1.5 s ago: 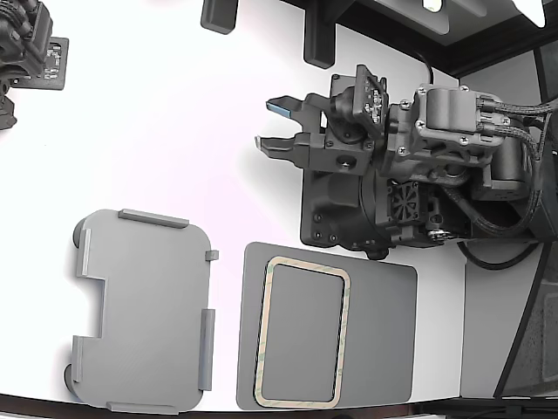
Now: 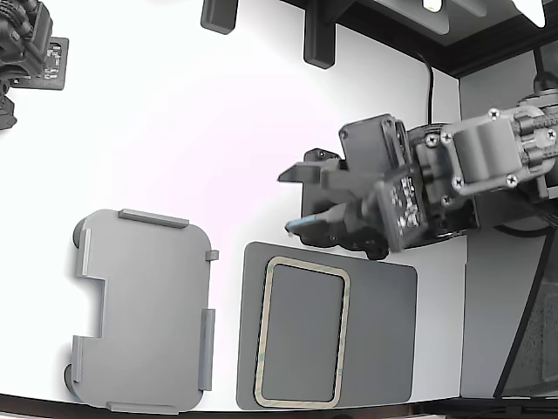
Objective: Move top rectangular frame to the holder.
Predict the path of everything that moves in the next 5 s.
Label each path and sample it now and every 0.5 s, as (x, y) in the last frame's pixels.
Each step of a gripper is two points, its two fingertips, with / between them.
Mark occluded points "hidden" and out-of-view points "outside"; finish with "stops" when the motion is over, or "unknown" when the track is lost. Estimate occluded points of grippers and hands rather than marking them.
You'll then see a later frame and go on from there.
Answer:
beige rectangular frame: (303, 334) (303, 334) (303, 334) (303, 334) (303, 334) (303, 334) (303, 334) (300, 334) (332, 364) (317, 384) (178, 327)
right gripper: (279, 179)/(287, 229) (298, 286)/(320, 311) (287, 339)/(319, 346) (269, 356)/(302, 361) (255, 368)/(286, 371) (255, 366)/(280, 368) (256, 361)/(266, 363) (254, 362)/(262, 364) (285, 368)/(292, 371) (290, 332)/(290, 338) (225, 285)/(218, 284)

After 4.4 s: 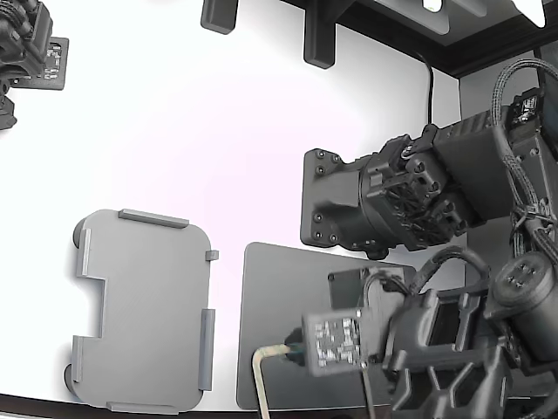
beige rectangular frame: (350, 397) (182, 330) (160, 316) (148, 314) stops
right gripper: (306, 344)/(307, 351) (228, 285)/(221, 285) (212, 285)/(205, 284) (201, 285)/(193, 284) (201, 283)/(193, 282) (201, 283)/(193, 282) (201, 284)/(192, 283) (201, 285)/(192, 284) (203, 285)/(189, 283) (211, 260)/(181, 262) (202, 134)/(178, 168)

